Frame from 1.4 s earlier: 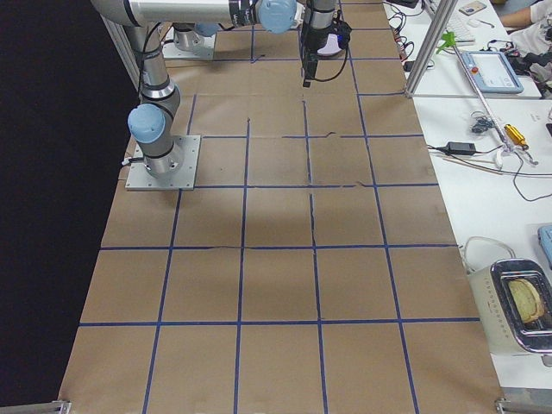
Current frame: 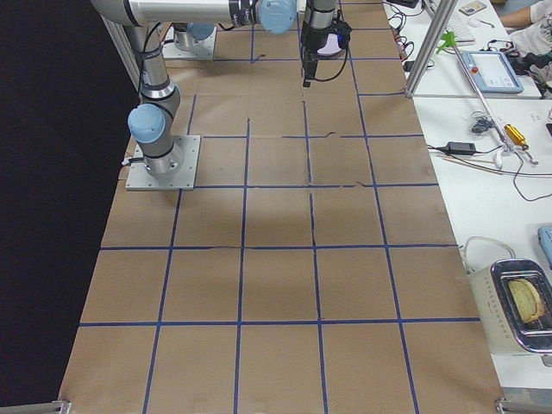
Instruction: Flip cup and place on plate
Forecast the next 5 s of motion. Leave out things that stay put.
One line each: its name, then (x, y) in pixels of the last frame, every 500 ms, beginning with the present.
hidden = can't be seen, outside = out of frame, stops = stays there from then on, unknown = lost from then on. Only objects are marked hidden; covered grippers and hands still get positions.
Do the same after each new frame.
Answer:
white cup: (301, 4) hidden hidden hidden hidden hidden hidden hidden (328, 40) stops

